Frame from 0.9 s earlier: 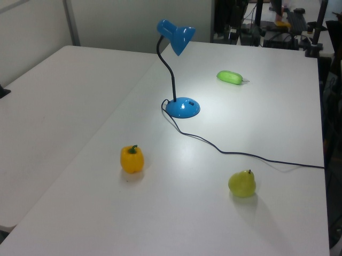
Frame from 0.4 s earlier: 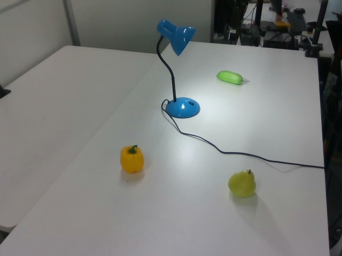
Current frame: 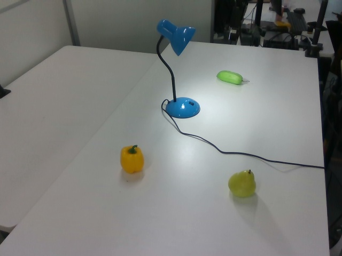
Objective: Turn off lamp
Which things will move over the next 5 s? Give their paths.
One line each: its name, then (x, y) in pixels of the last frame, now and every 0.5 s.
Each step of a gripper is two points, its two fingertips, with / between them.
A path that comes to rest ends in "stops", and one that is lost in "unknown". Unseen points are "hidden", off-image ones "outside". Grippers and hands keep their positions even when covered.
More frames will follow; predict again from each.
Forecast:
gripper: (236, 32)/(232, 40) (237, 34)/(235, 40) (235, 39)/(235, 39) (232, 46)/(232, 46) (224, 65)/(224, 65) (213, 84)/(213, 84) (198, 92)/(198, 92) (194, 93)/(194, 94) (192, 99)/(192, 99) (192, 102)/(192, 102) (192, 102)/(192, 102)

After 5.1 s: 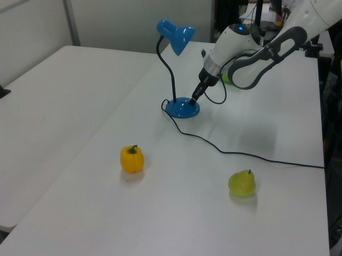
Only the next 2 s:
gripper: (192, 102)/(192, 102) (207, 108)/(207, 108) (233, 85)/(231, 90) (246, 40)/(238, 48) (245, 28)/(237, 35)

